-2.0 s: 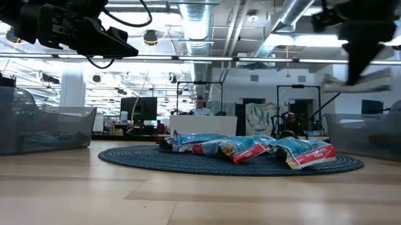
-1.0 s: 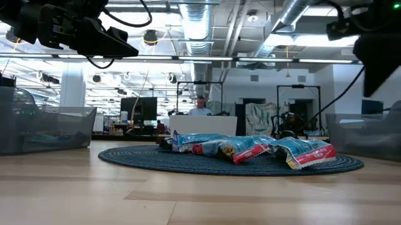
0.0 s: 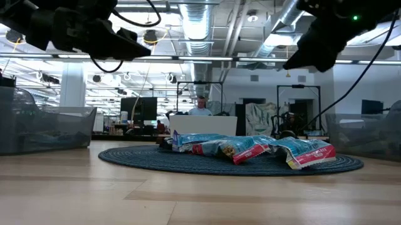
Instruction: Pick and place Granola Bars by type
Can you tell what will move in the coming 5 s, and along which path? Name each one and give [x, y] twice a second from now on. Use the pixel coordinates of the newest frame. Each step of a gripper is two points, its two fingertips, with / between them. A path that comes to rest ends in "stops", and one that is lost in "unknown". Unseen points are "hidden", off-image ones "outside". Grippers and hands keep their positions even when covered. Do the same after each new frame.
light blue granola bar: [200, 141] [200, 141] [200, 141] [200, 141] [200, 141] [200, 141] [200, 141] [202, 140] [208, 136] [199, 121] [187, 104]
robot's left gripper: [150, 51]/[145, 50] [183, 56]/[180, 55] [200, 74]/[198, 75] [195, 86]/[192, 86] [197, 102]/[194, 102] [205, 128]/[201, 129] [200, 133]/[196, 135] [198, 135]/[196, 136] [200, 131]/[200, 132] [206, 116]/[206, 116] [185, 98]/[185, 98]
robot's right gripper: [284, 67]/[288, 62] [287, 49]/[293, 45] [274, 49]/[277, 46] [251, 58]/[248, 54] [271, 32]/[266, 31] [283, 17]/[276, 18] [283, 17]/[276, 18] [283, 17]/[276, 18] [283, 17]/[276, 18] [284, 21]/[276, 21] [284, 21]/[276, 22]

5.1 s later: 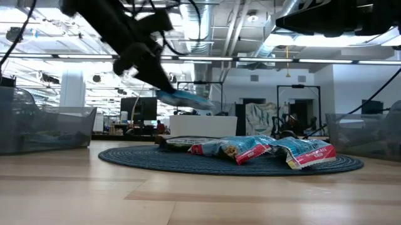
light blue granola bar: [185, 100] [117, 93] [62, 99] [47, 112] [31, 125] [19, 135] stops
robot's left gripper: [173, 91]/[173, 91] [106, 84]/[106, 84] [51, 88]/[51, 88] [16, 87]/[16, 87] [46, 75]/[44, 79] [102, 20]/[105, 24] [108, 35]/[112, 40] [107, 39]/[111, 45] stops
robot's right gripper: [284, 22]/[276, 22] [284, 22]/[276, 22] [284, 22]/[276, 22] [284, 22]/[276, 22] [286, 35]/[279, 36] [269, 48]/[263, 49] [227, 81]/[225, 79] [224, 111]/[225, 108] [234, 117]/[234, 115] [242, 126]/[243, 124] [243, 128]/[245, 127]

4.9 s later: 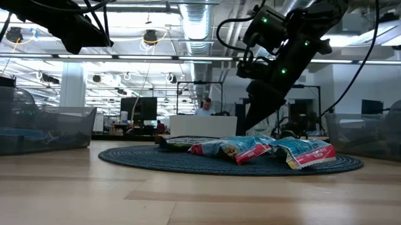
orange and green granola bar: hidden hidden hidden hidden hidden hidden hidden [242, 127] [279, 111] [316, 94] [363, 84]
robot's right gripper: [244, 129]/[246, 127] [244, 146]/[247, 143] [241, 138]/[243, 136] [239, 134]/[242, 132] [243, 139]/[249, 135] [246, 138]/[249, 136] [246, 136]/[246, 136] [230, 120]/[230, 120] [255, 105]/[255, 105] [309, 92]/[309, 92] [356, 80]/[356, 80]

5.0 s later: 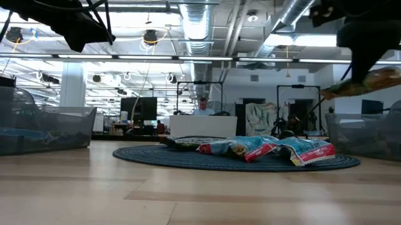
orange and green granola bar: [363, 84] [380, 100] [379, 116] [379, 131] stops
blue and red Clif bar: [240, 148] [240, 148] [240, 148] [240, 148] [240, 148] [240, 148] [240, 148] [240, 148] [226, 144] [222, 142] [222, 133]
robot's left gripper: [109, 34]/[114, 39] [111, 38]/[117, 44] [111, 43]/[117, 49] [112, 45]/[117, 51] [127, 46]/[132, 52] [164, 58]/[160, 60] [208, 79]/[198, 84] [244, 125]/[231, 128] [243, 146]/[226, 155] [236, 150]/[222, 156] [232, 145]/[225, 149]
robot's right gripper: [356, 80]/[356, 80] [384, 93]/[384, 93] [387, 91]/[387, 91] [357, 83]/[360, 79] [296, 23]/[300, 20] [293, 35]/[297, 32] [297, 23]/[301, 20] [298, 30]/[302, 26] stops

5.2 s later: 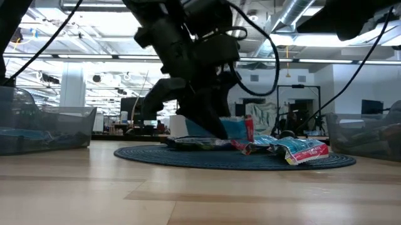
blue and red Clif bar: [221, 129] [213, 97] [202, 99] [200, 104] [201, 109] hidden hidden hidden hidden hidden hidden
robot's left gripper: [231, 134]/[225, 138] [217, 98]/[215, 103] [203, 99]/[203, 103] [203, 105]/[204, 108] [201, 101]/[202, 108] [208, 71]/[209, 78] [199, 87]/[198, 90] [170, 92]/[159, 91] [160, 78]/[149, 82] [159, 88]/[153, 98] [161, 81]/[159, 92]
robot's right gripper: [299, 31]/[302, 27] [298, 31]/[302, 27] [293, 36]/[298, 32] [293, 41]/[297, 37] [294, 42]/[298, 38] [294, 42]/[298, 39] [293, 42]/[298, 39] [293, 42]/[297, 39] [289, 42]/[292, 38] [270, 68]/[271, 63] [245, 85]/[240, 82]

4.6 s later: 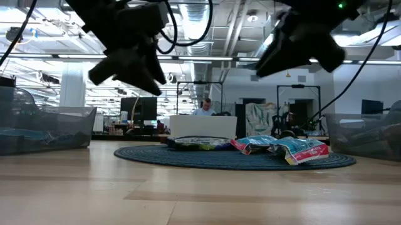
yellow and white granola bar: [198, 140] [198, 140] [198, 140] [200, 140] [202, 140] [207, 131] [245, 106] [299, 79] [342, 80] [370, 90] [376, 113]
robot's left gripper: [164, 84]/[159, 94] [157, 81]/[155, 92] [143, 74]/[143, 86] [141, 74]/[141, 86] [141, 74]/[142, 86] [141, 74]/[142, 86] [141, 74]/[141, 86] [141, 70]/[142, 83] [140, 70]/[140, 83] [140, 68]/[141, 81] [142, 66]/[143, 79]
robot's right gripper: [259, 75]/[258, 70] [243, 87]/[238, 85] [220, 81]/[217, 80] [217, 134]/[215, 132] [219, 142]/[217, 139] [218, 139]/[217, 139] [234, 85]/[234, 85] [310, 76]/[310, 76] [366, 76]/[366, 76] [387, 82]/[387, 82] [400, 97]/outside

